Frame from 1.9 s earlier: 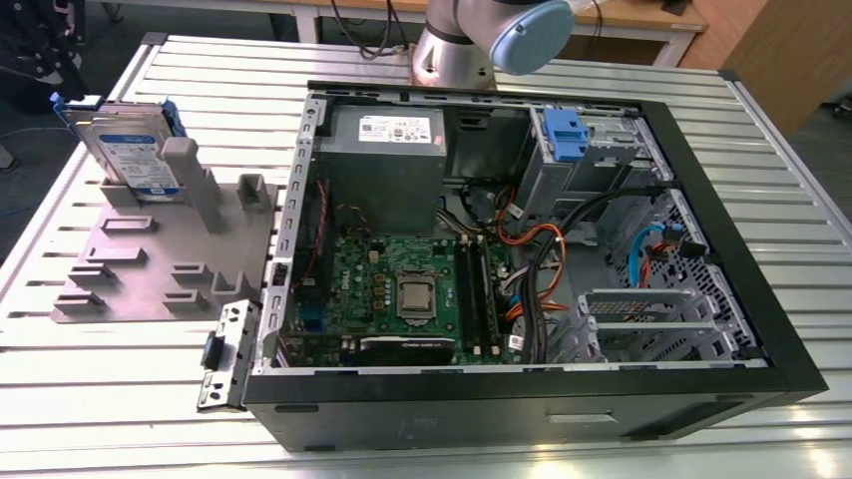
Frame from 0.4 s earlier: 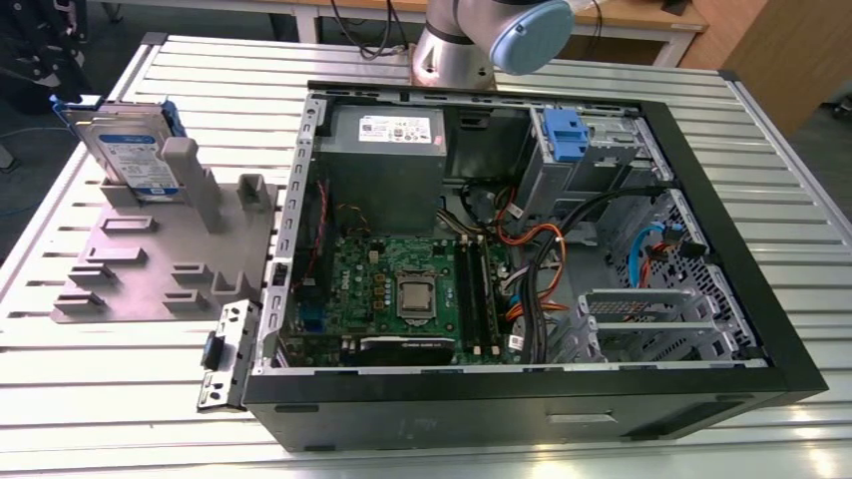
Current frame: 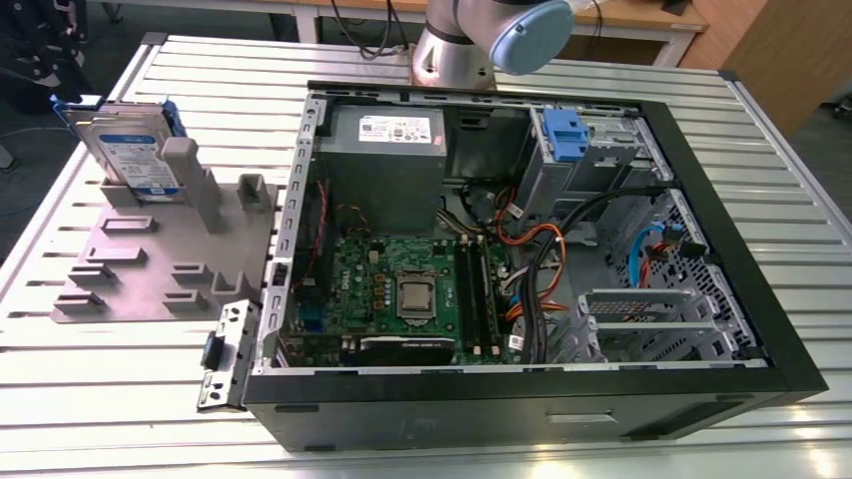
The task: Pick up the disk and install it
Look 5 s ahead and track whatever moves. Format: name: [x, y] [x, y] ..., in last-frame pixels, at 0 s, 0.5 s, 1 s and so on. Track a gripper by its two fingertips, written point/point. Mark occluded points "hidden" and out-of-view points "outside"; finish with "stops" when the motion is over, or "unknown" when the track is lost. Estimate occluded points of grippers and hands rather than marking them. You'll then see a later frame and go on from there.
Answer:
gripper: [85, 91]/[74, 100] [87, 92]/[77, 101] [88, 93]/[78, 103] [94, 88]/[72, 108] [95, 86]/[69, 114] [91, 86]/[66, 115] [93, 86]/[69, 115] [92, 89]/[72, 118] [94, 94]/[75, 123] [95, 100]/[80, 124] [97, 103]/[82, 127]

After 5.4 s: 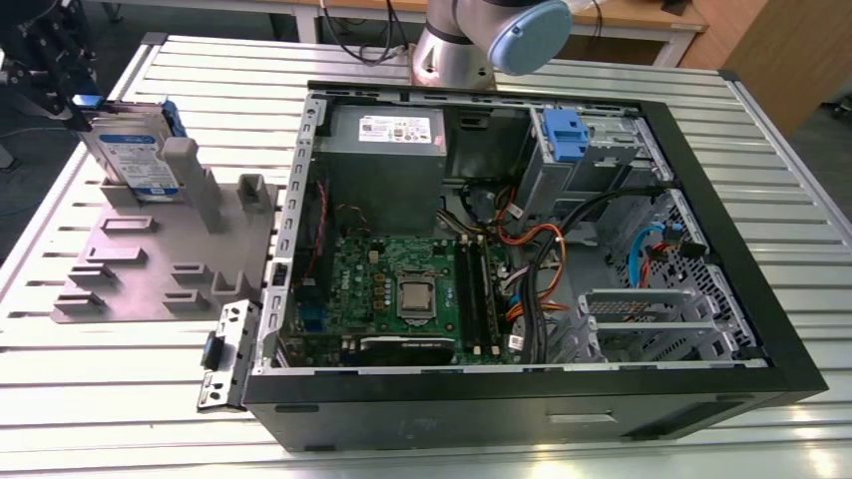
gripper: [98, 106]/[83, 130] [99, 108]/[84, 132] [99, 108]/[84, 132] [101, 110]/[86, 133] [101, 111]/[88, 135] [103, 115]/[90, 138] stops

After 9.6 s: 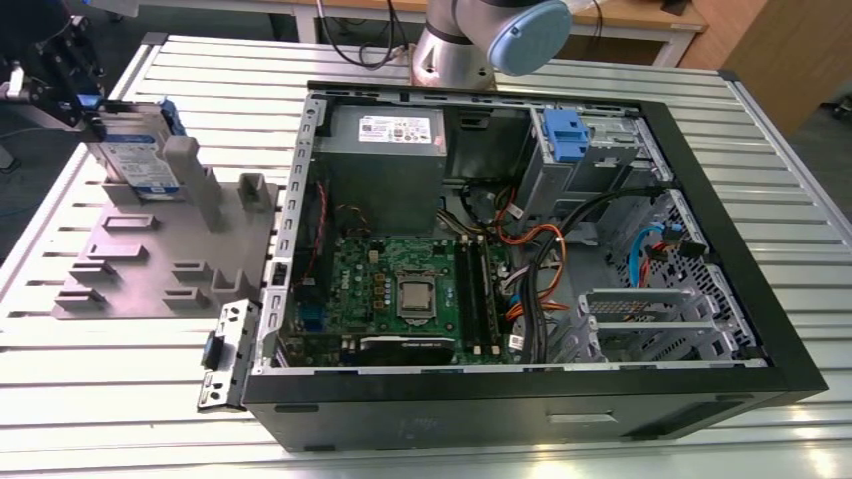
gripper: [105, 120]/[94, 141] [105, 123]/[96, 139] [105, 123]/[96, 139] [105, 123]/[96, 139] [101, 116]/[91, 133] [100, 116]/[91, 132] [99, 114]/[90, 130] stops

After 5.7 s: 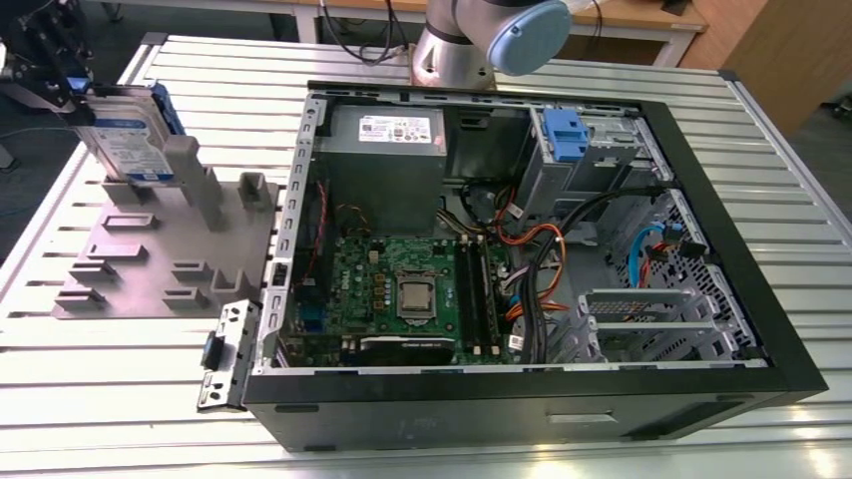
gripper: [94, 106]/[85, 123] [91, 101]/[82, 118] [89, 97]/[79, 114] [89, 96]/[79, 113] [89, 96]/[79, 113] [88, 96]/[78, 112] [87, 93]/[77, 110] stops

